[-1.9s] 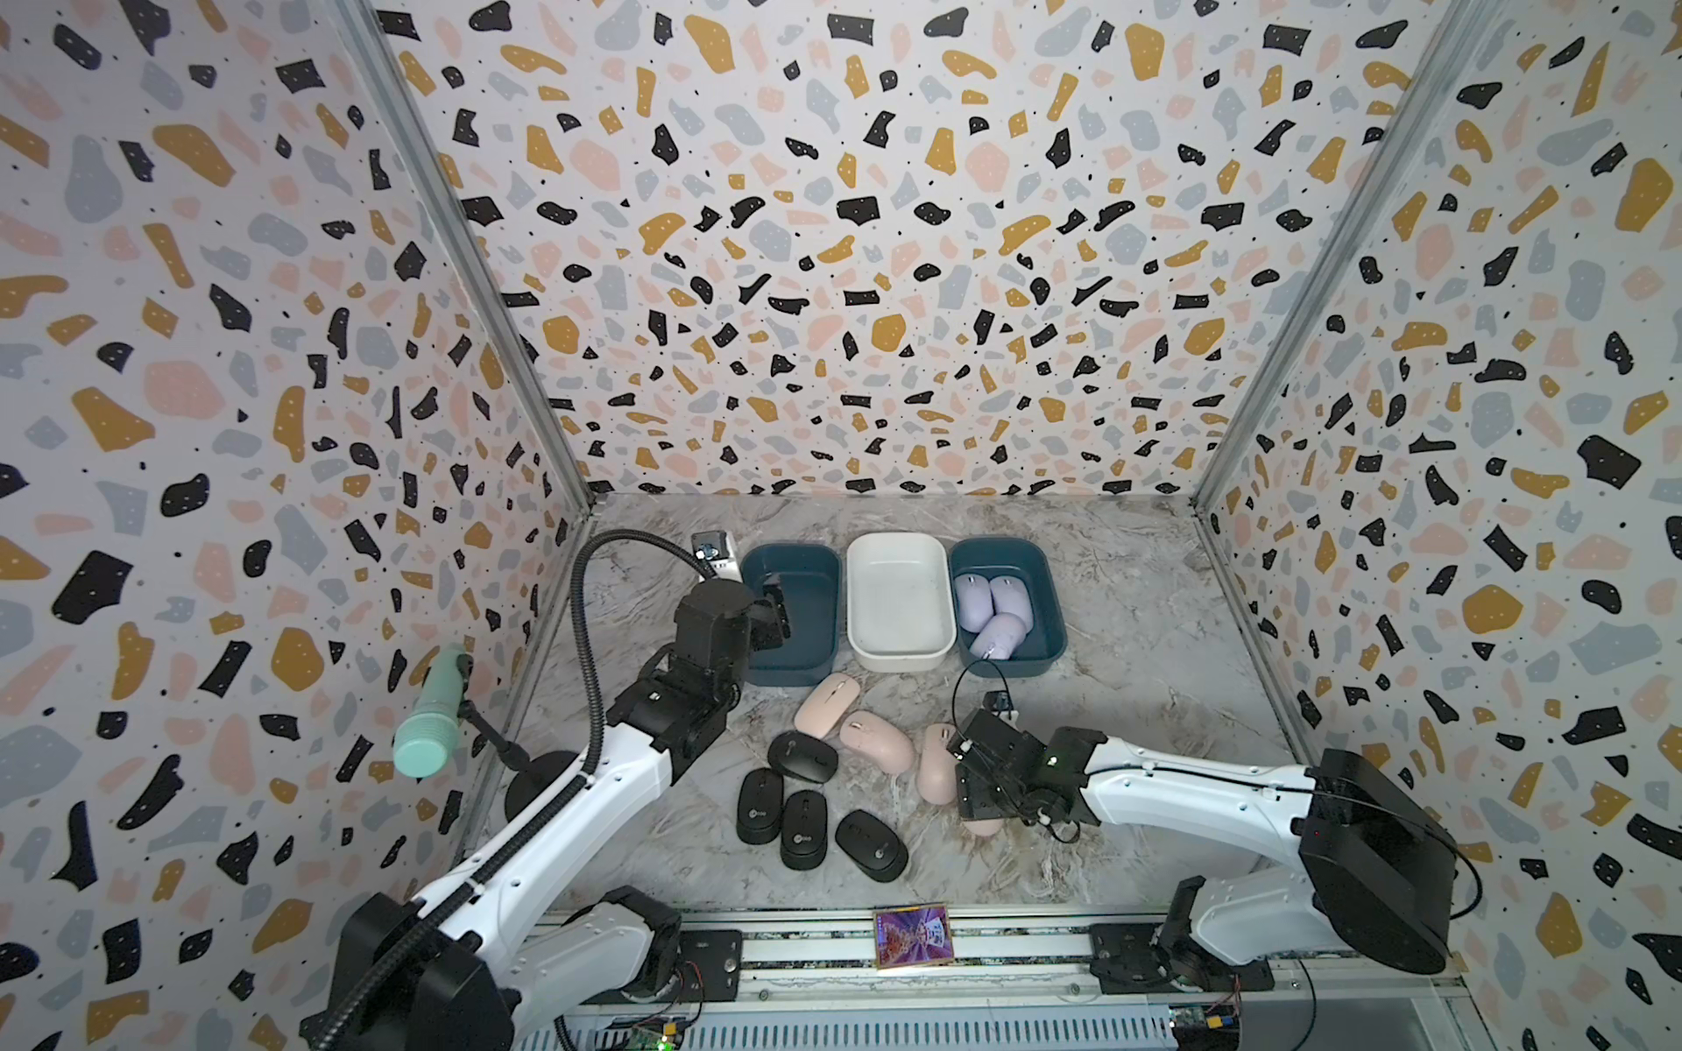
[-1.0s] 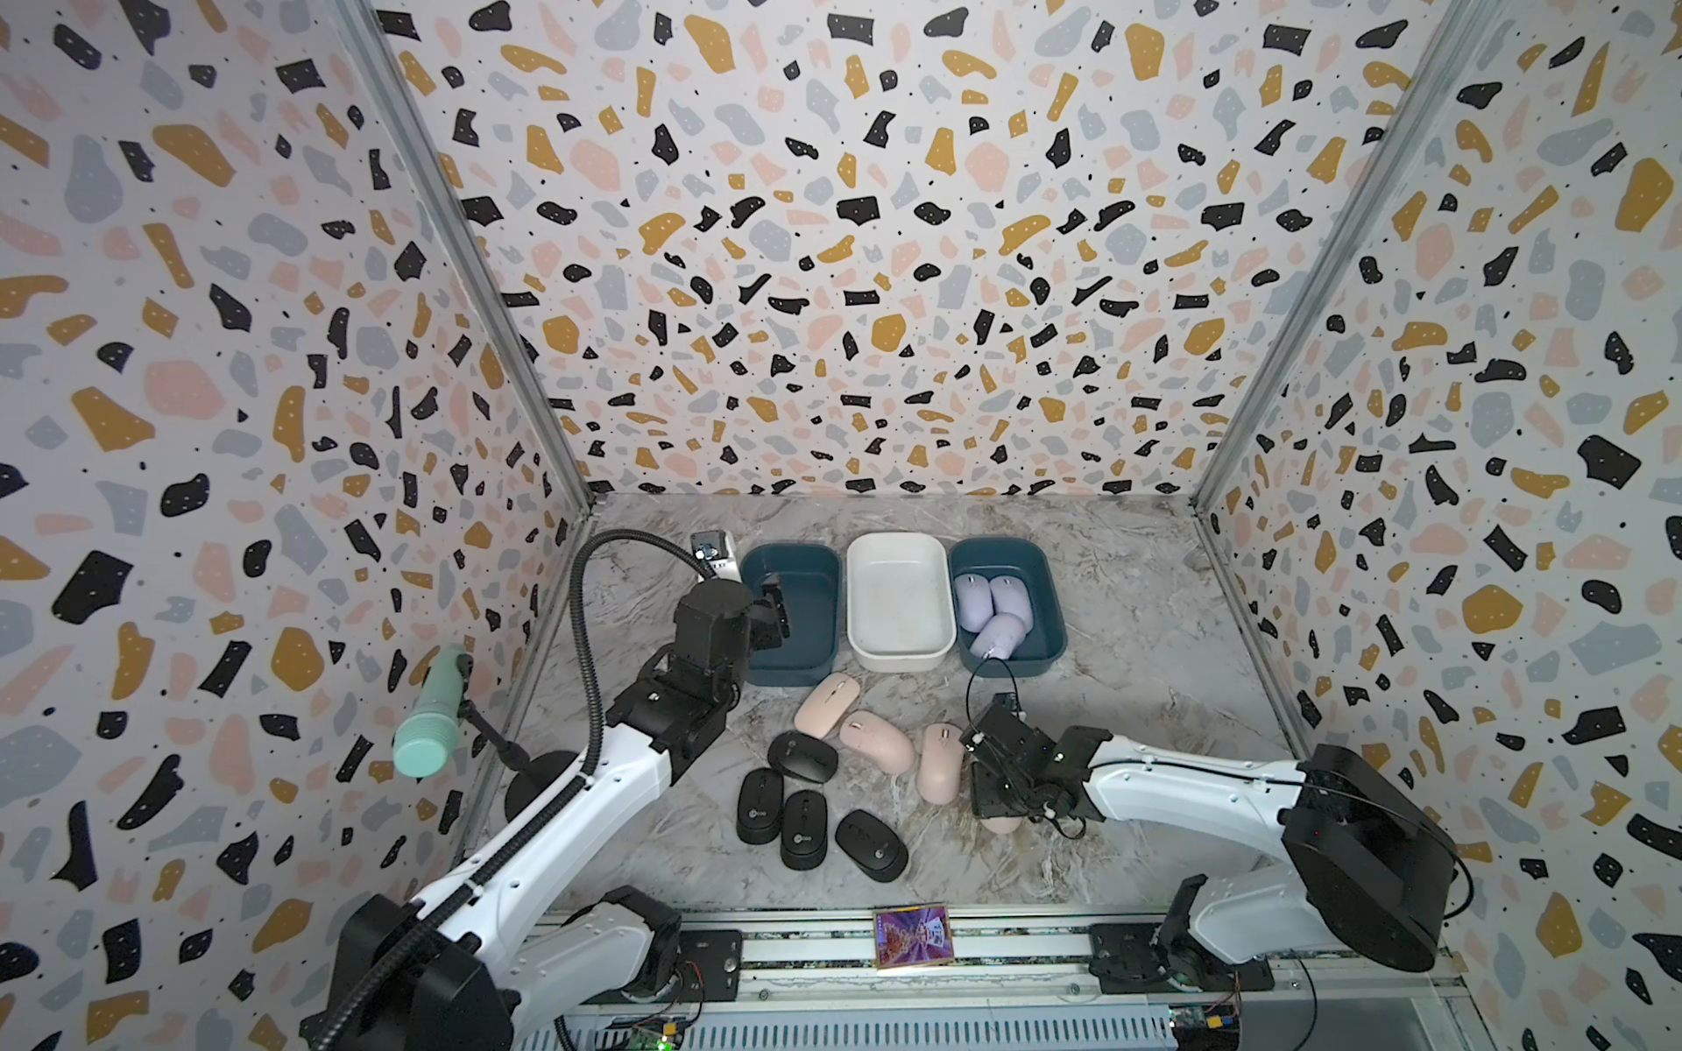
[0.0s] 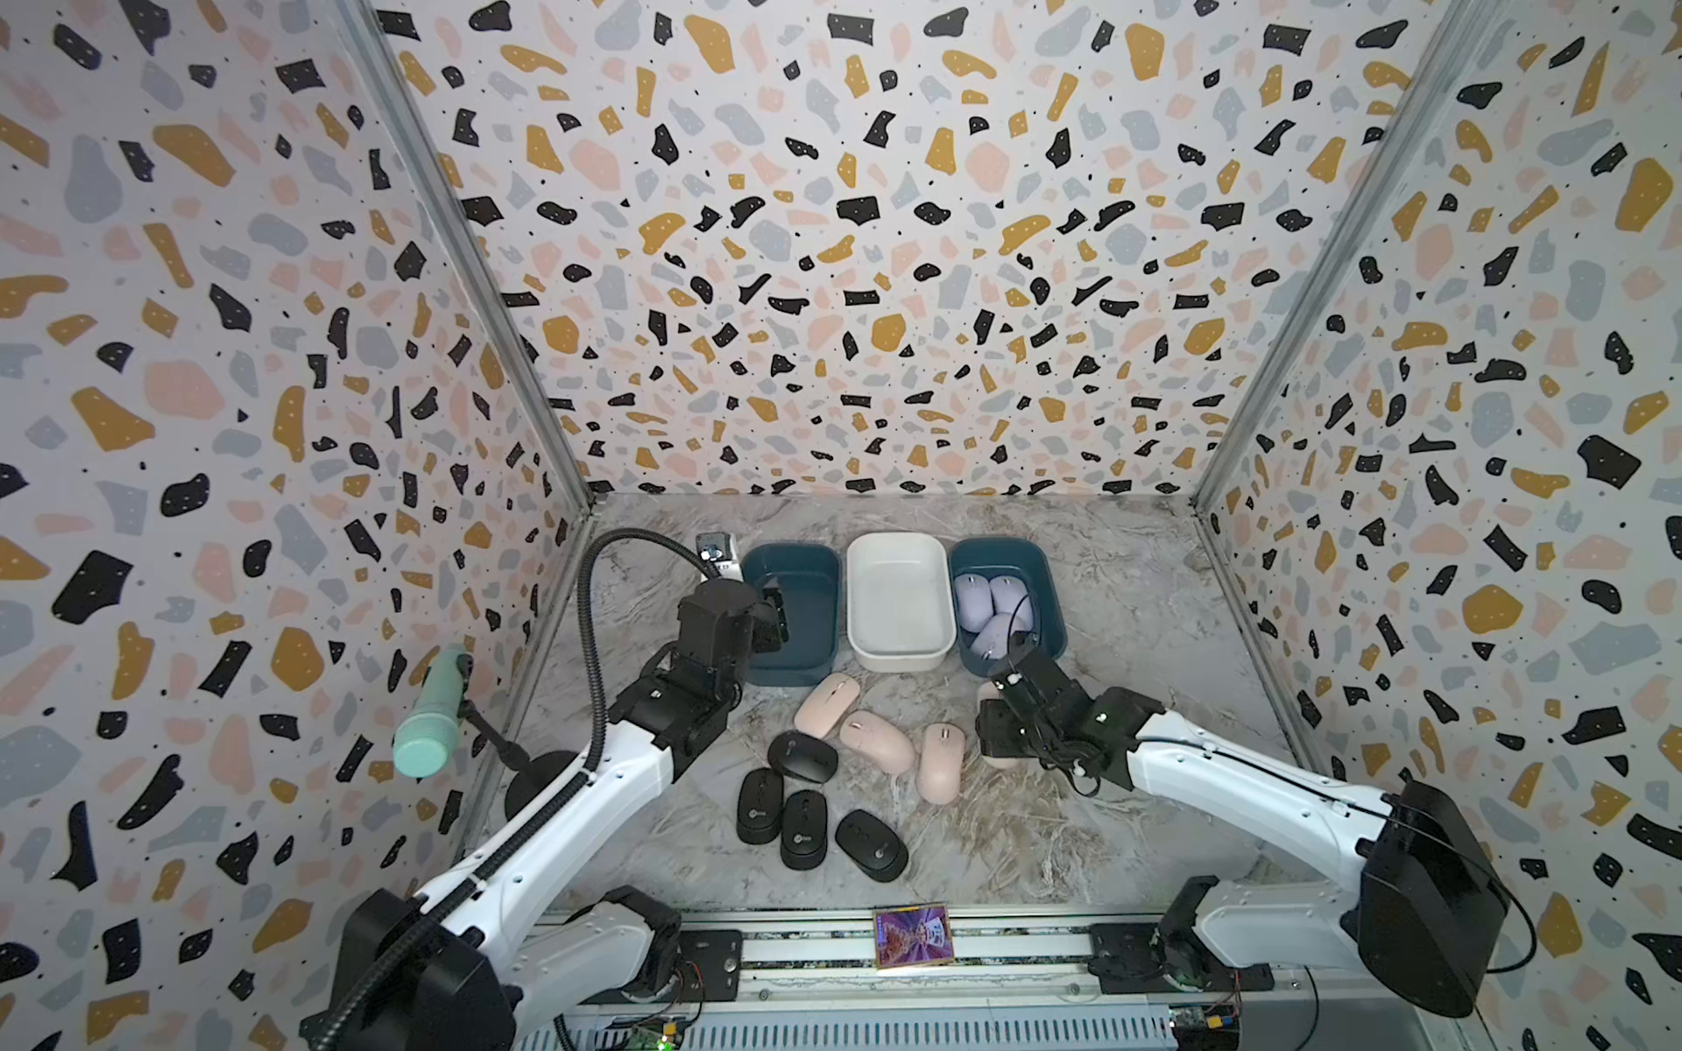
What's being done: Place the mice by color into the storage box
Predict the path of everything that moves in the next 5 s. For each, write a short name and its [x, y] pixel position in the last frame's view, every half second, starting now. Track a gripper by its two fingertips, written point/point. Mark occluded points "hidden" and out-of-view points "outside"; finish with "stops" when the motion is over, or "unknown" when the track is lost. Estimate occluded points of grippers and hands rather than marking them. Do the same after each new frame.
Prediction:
pink mouse: [996, 720] [975, 647] [941, 594] [912, 591] hidden hidden hidden [883, 599] stops
robot's left gripper: [722, 590]/[774, 584] [721, 587]/[774, 583] [719, 584]/[772, 580] [715, 587]/[768, 582] [705, 587]/[760, 581] stops
robot's right gripper: [980, 723]/[1019, 724] [965, 640]/[1002, 638] [924, 602]/[959, 598] [898, 598]/[930, 593] [880, 598]/[911, 594] [871, 592]/[901, 589] [866, 594]/[897, 590] [862, 593]/[900, 589] [884, 555]/[925, 550] [911, 650]/[955, 639] [933, 728]/[984, 716]

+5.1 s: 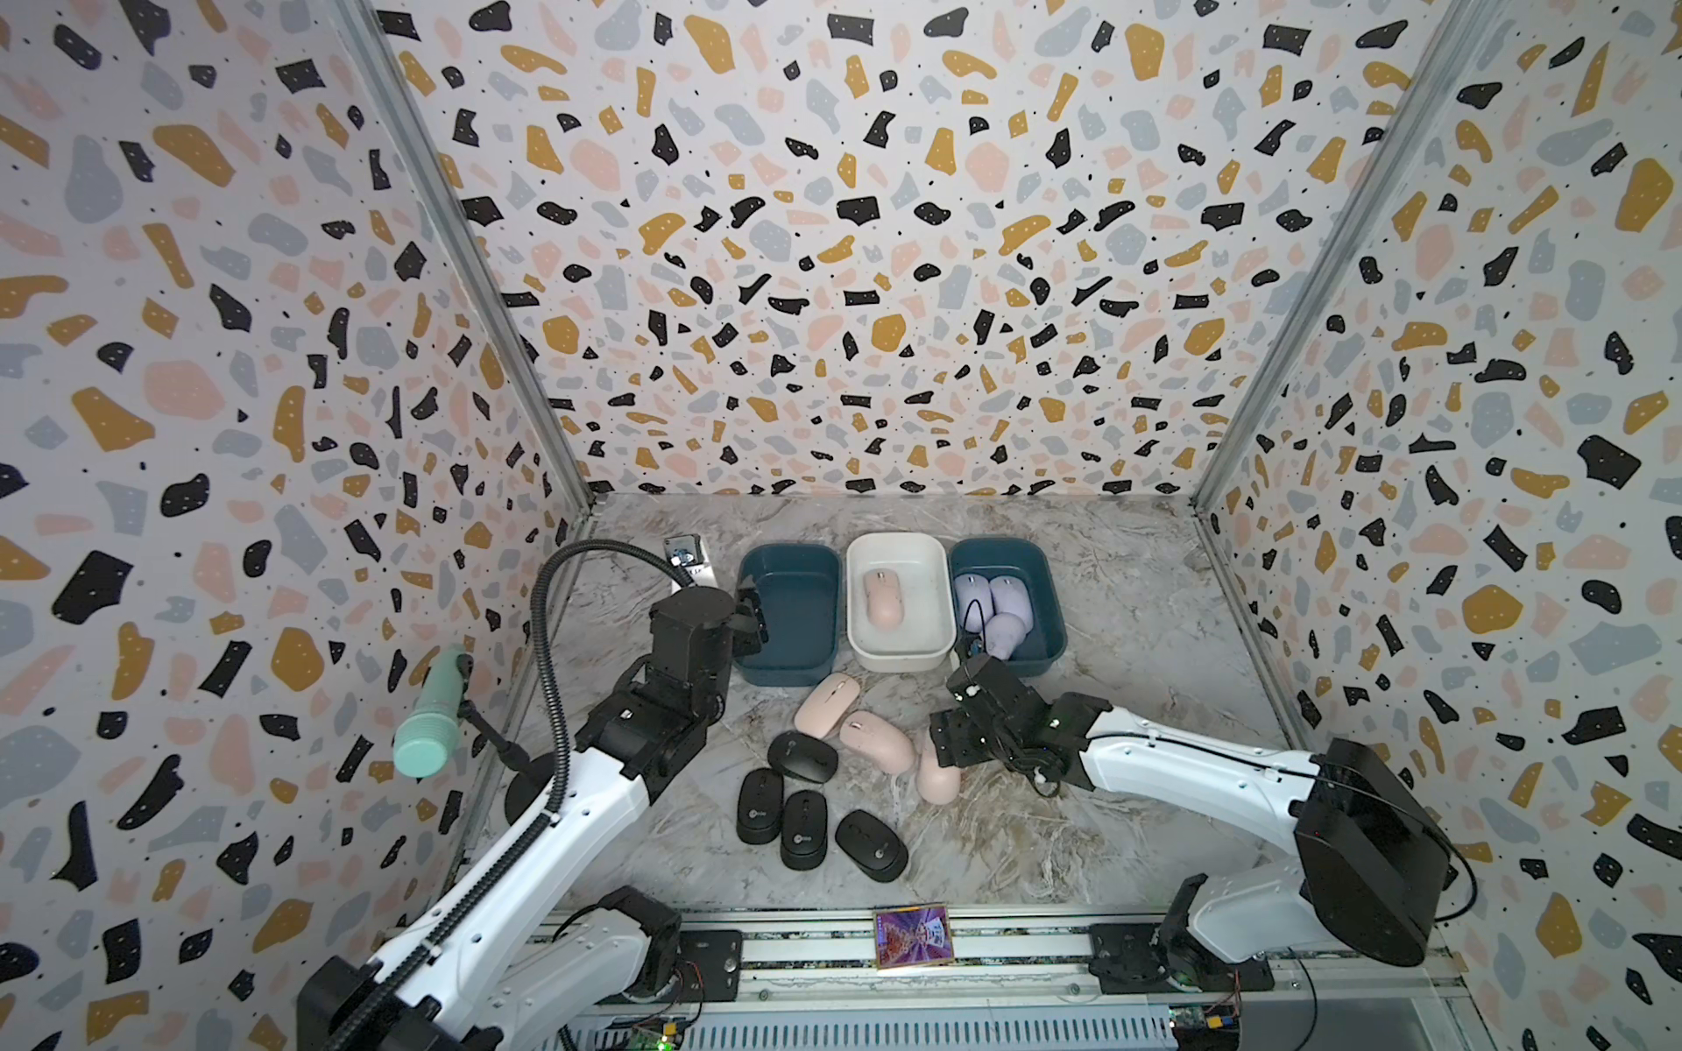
pink mouse: [941, 762] [941, 762] [943, 763] [955, 764] [966, 762] [967, 762] [965, 754] [952, 686] [939, 622] [929, 607] [919, 592]
robot's left gripper: [694, 591]/[749, 582] [698, 592]/[753, 583] [698, 593]/[753, 584] [699, 593]/[753, 584] [699, 593]/[754, 584] [700, 593]/[754, 584] [713, 607]/[766, 601] [729, 608]/[781, 607] stops
robot's right gripper: [932, 732]/[984, 720] [918, 746]/[970, 733] [916, 755]/[968, 741] [933, 765]/[982, 752] [943, 763]/[986, 754] [941, 760]/[978, 752] [943, 752]/[979, 746] [937, 697]/[973, 691] [920, 609]/[954, 607] [899, 584]/[930, 583] [891, 576]/[920, 574]

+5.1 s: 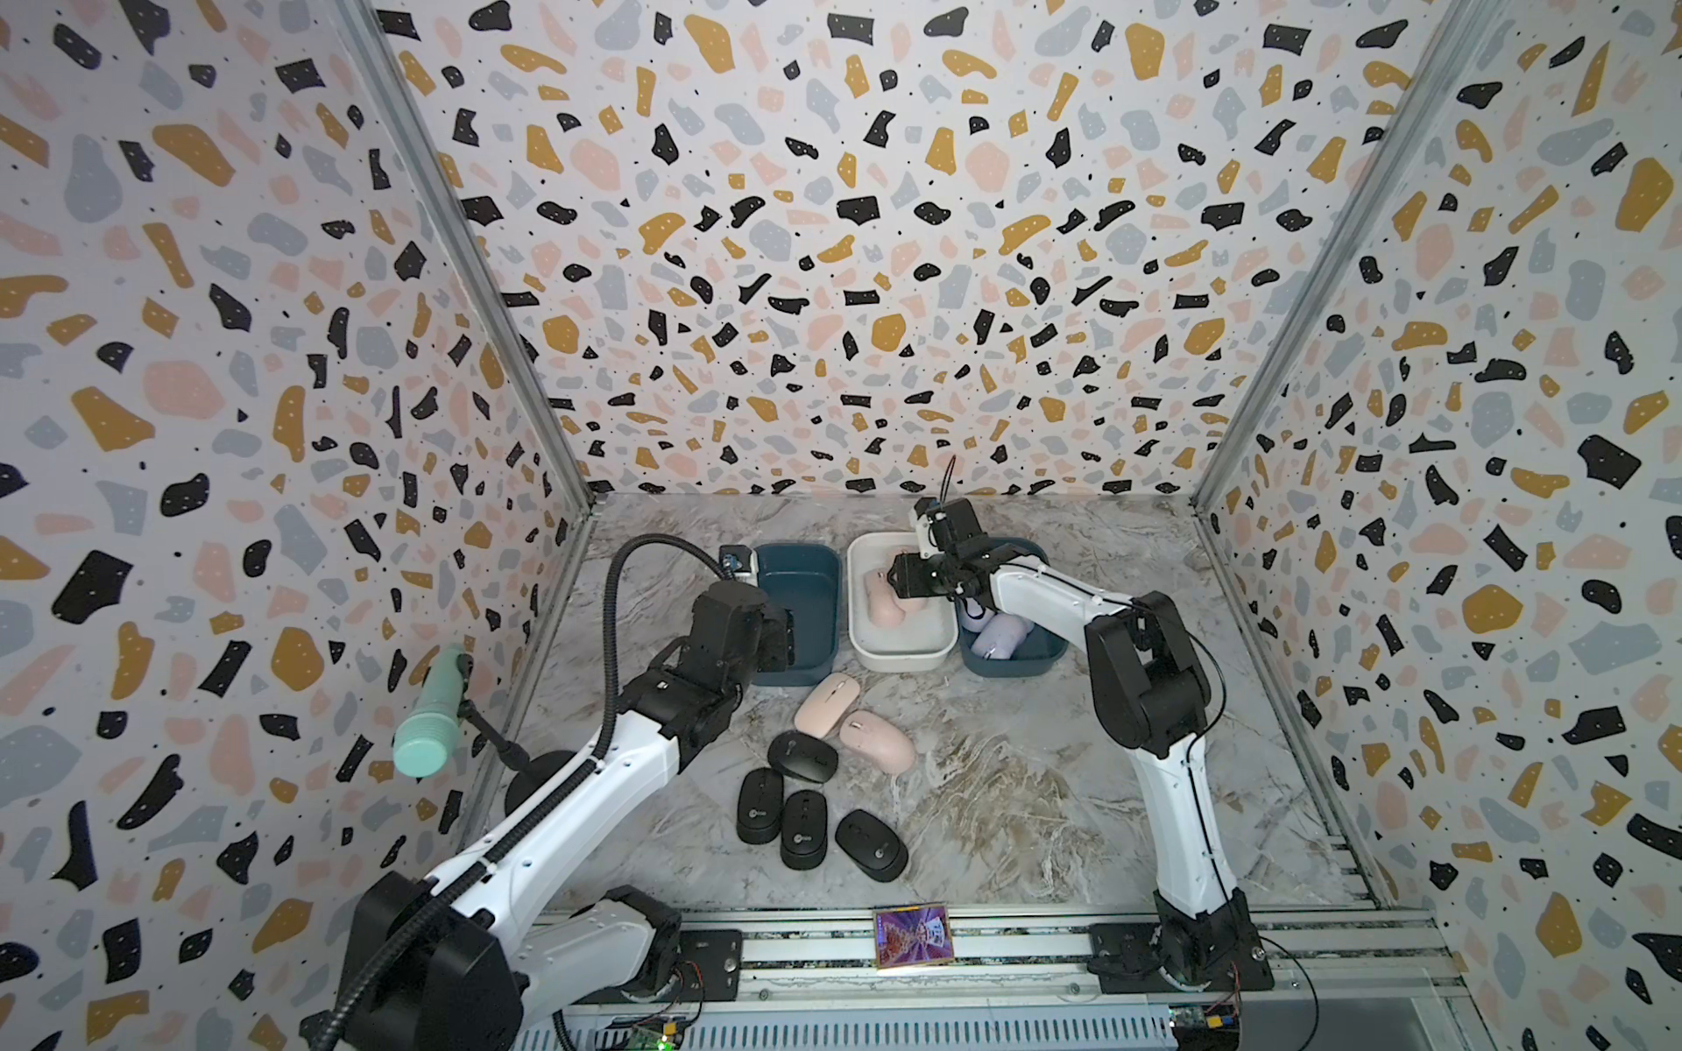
robot's left gripper: [736, 614]/[787, 613] [738, 616]/[788, 615] [737, 618]/[789, 617] [803, 697]/[854, 695] [842, 766]/[900, 757] [853, 761]/[910, 750] [864, 735]/[919, 727] [867, 727]/[915, 730] [863, 730]/[898, 735] stops
robot's right gripper: [891, 576]/[920, 574] [886, 575]/[924, 573] [887, 559]/[928, 557] [915, 549]/[957, 548] [981, 580]/[1023, 582] [984, 582]/[1023, 585] [989, 583]/[1028, 587] [994, 584]/[1032, 589] [992, 586]/[1029, 591] [990, 588]/[1027, 593] [986, 598]/[1023, 603]

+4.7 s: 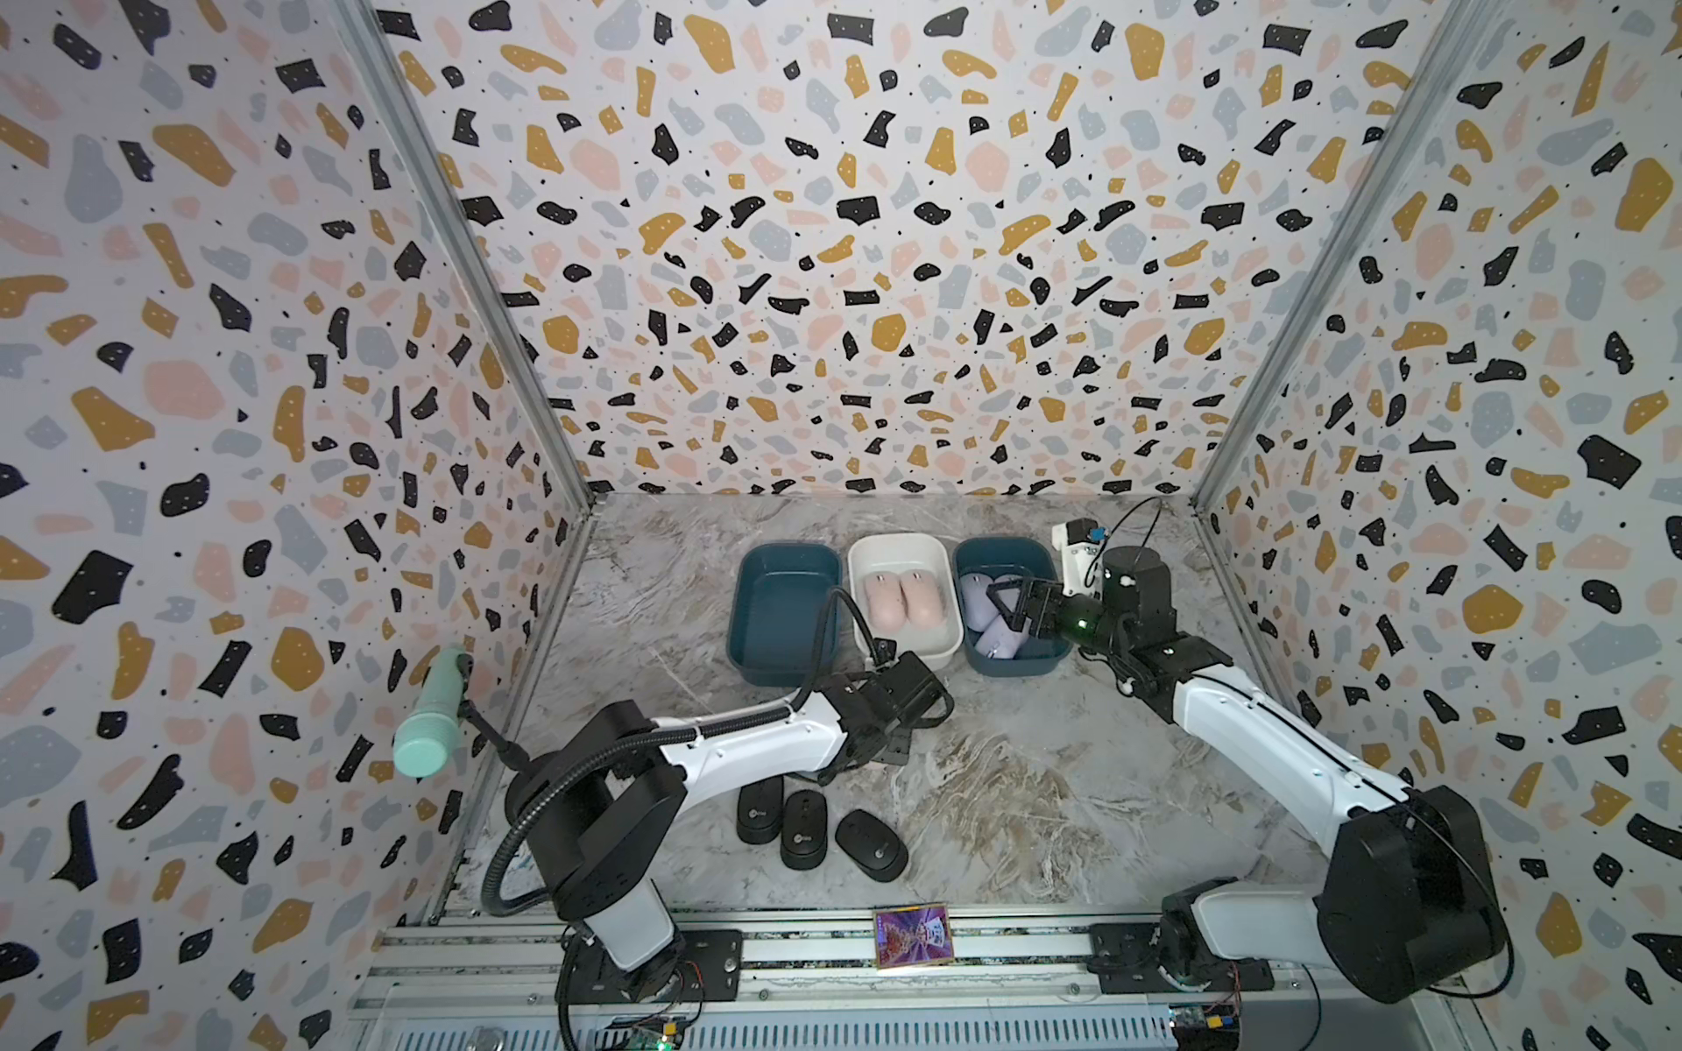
robot's left gripper: [859, 729]/[895, 735] [855, 718]/[893, 724] [858, 674]/[896, 680] [861, 618]/[896, 625] [885, 604]/[918, 611] [900, 617]/[932, 625] [908, 619]/[941, 627] [904, 620]/[946, 630] [871, 562]/[918, 566] [776, 656]/[828, 662] [778, 693]/[828, 701]
robot's right gripper: [989, 589]/[1027, 595] [974, 613]/[1011, 616] [969, 639]/[1007, 642] [969, 640]/[1007, 643] [970, 646]/[1008, 649] [970, 645]/[1008, 648] [970, 645]/[1007, 648] [970, 644]/[1007, 647] [973, 640]/[1011, 642] [970, 642]/[1008, 645] [955, 646]/[994, 648]

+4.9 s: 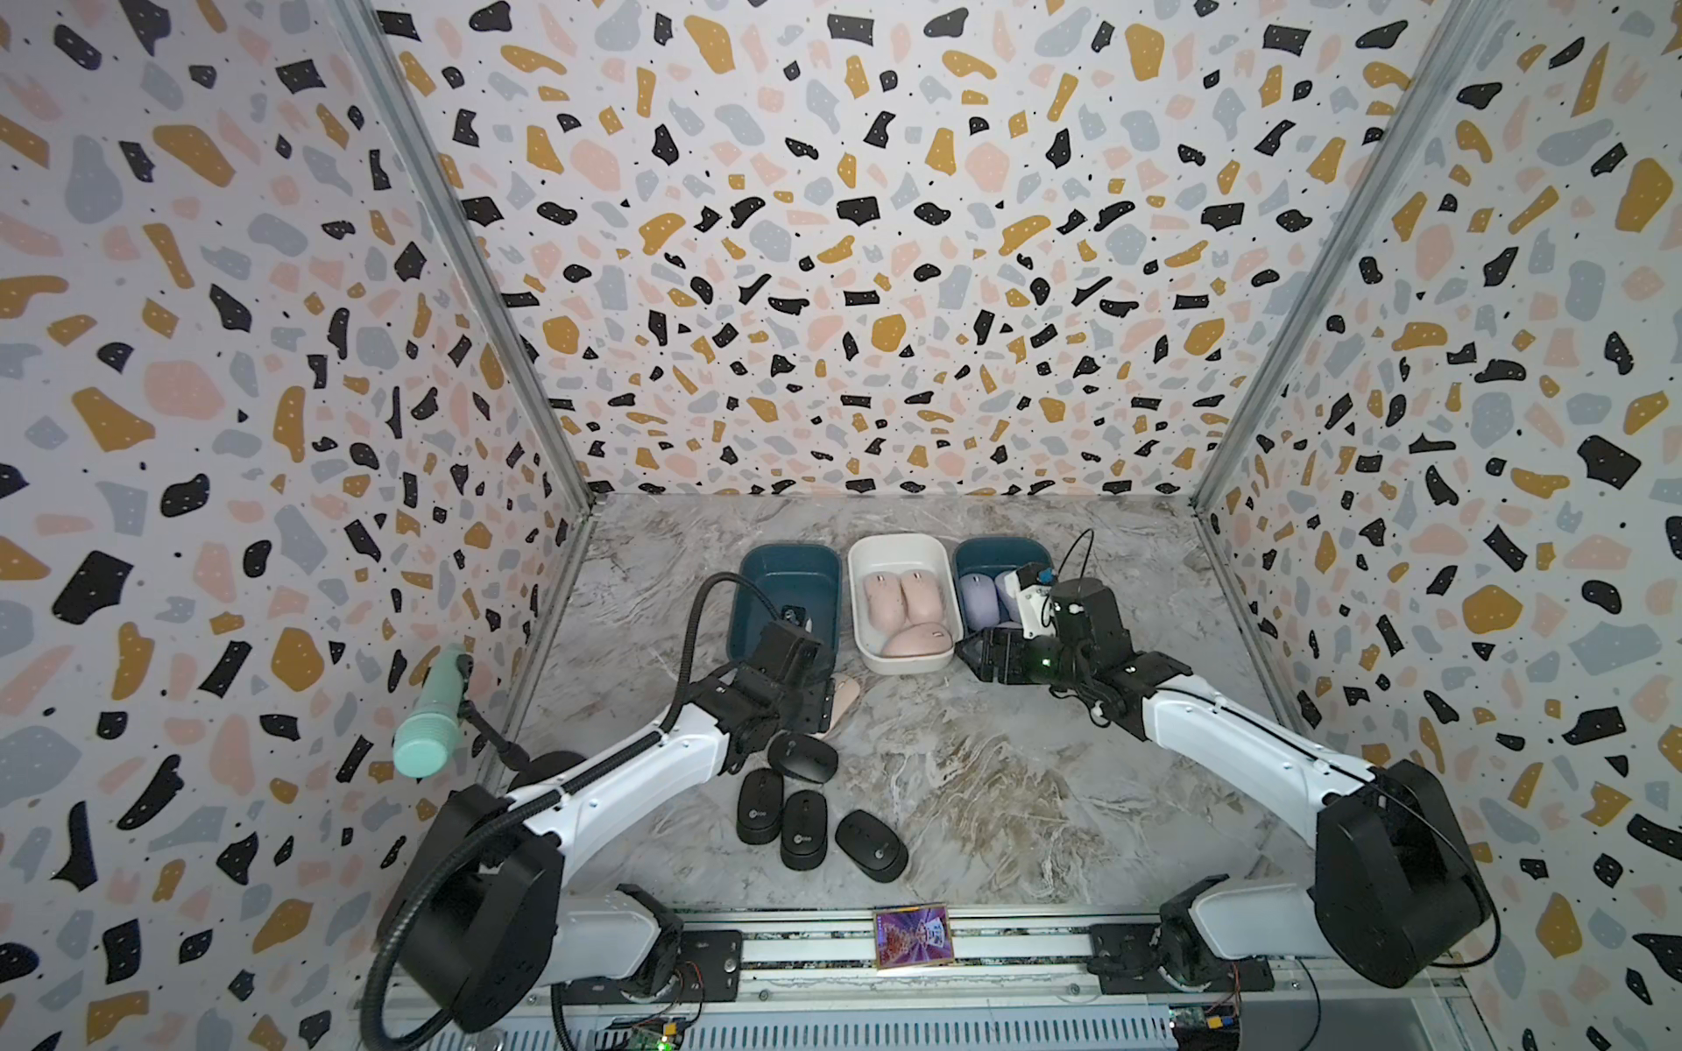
robot's left gripper: [774, 686]/[825, 694] [784, 702]/[833, 713] [795, 704]/[842, 717] [801, 705]/[846, 718] [805, 705]/[848, 719] [813, 706]/[853, 721] [824, 704]/[860, 719] [834, 709]/[866, 722] [845, 704]/[878, 718] [840, 696]/[875, 710] [852, 638]/[886, 653]

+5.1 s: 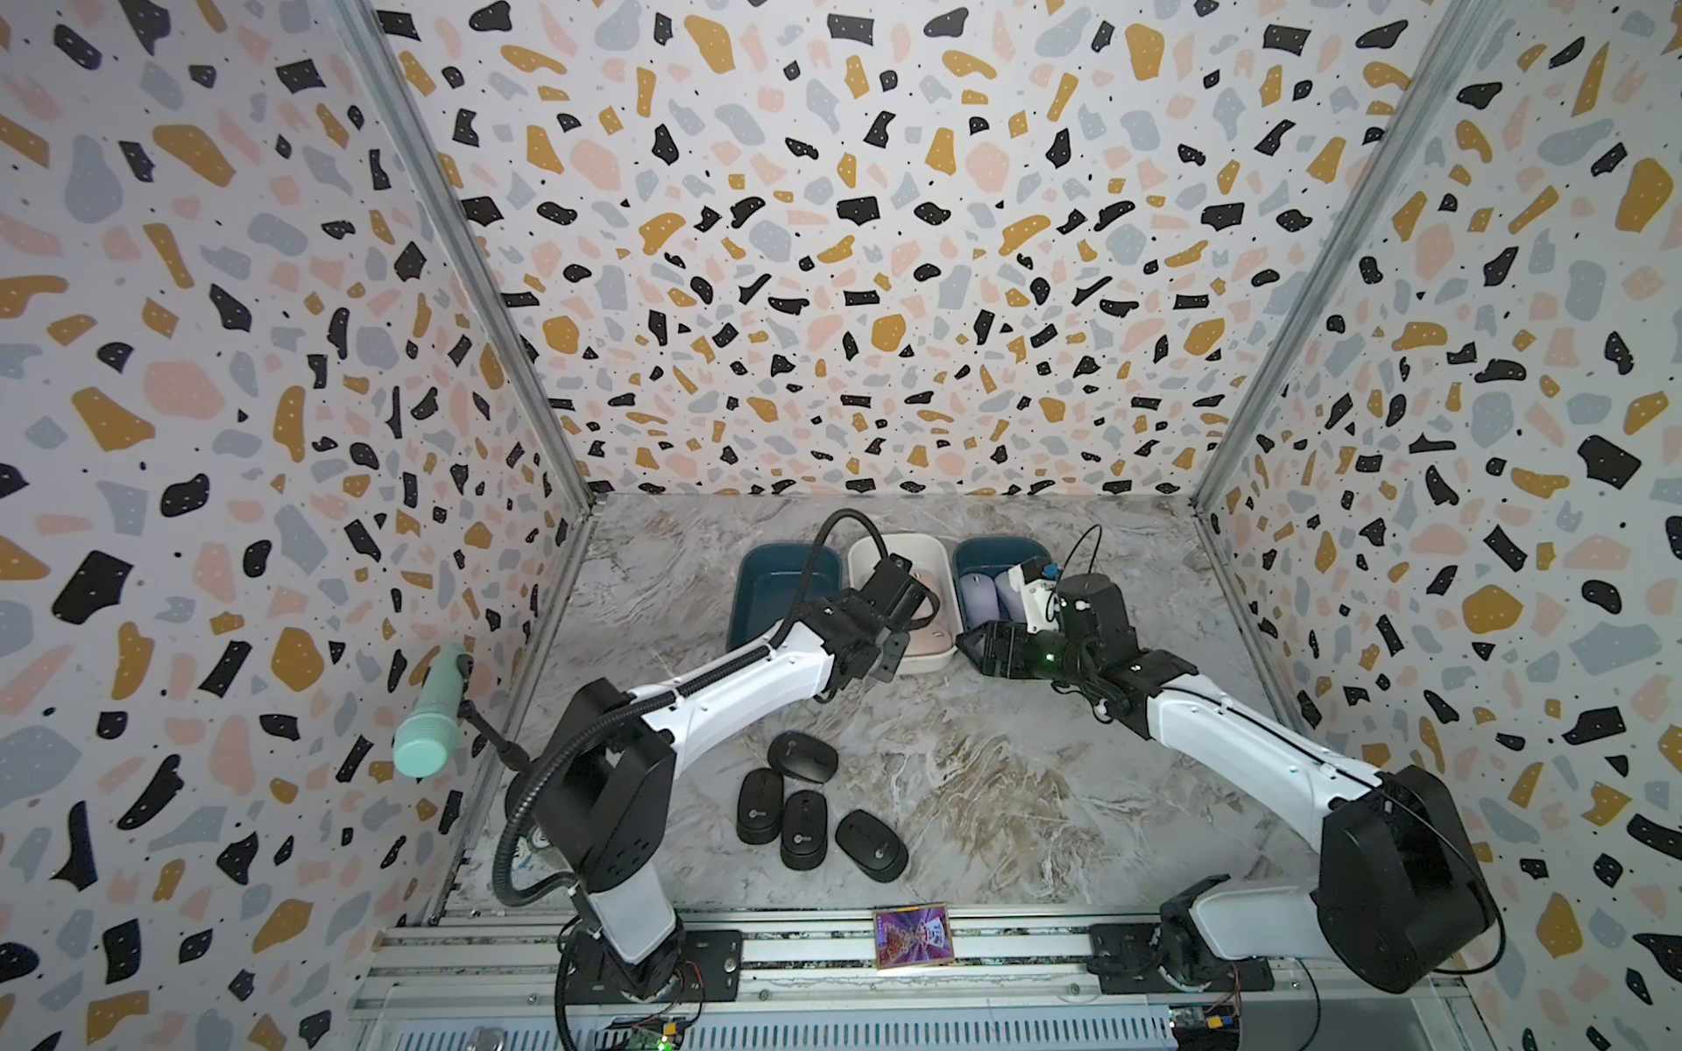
robot's left gripper: [852, 629]/[886, 644] [862, 589]/[895, 601] [872, 569]/[903, 580] [872, 577]/[902, 587] [870, 584]/[910, 597] [868, 559]/[911, 571] [833, 582]/[880, 590] [778, 642]/[829, 646] [752, 651]/[804, 649] [744, 653]/[795, 647] [734, 651]/[786, 645]
robot's right gripper: [957, 640]/[995, 643] [962, 645]/[1001, 648] [965, 641]/[1004, 643] [968, 642]/[1007, 644] [971, 640]/[1010, 643] [971, 639]/[1010, 643] [972, 642]/[1011, 646] [938, 678]/[978, 671] [871, 820]/[908, 772] [855, 882]/[892, 822] [859, 878]/[894, 826]

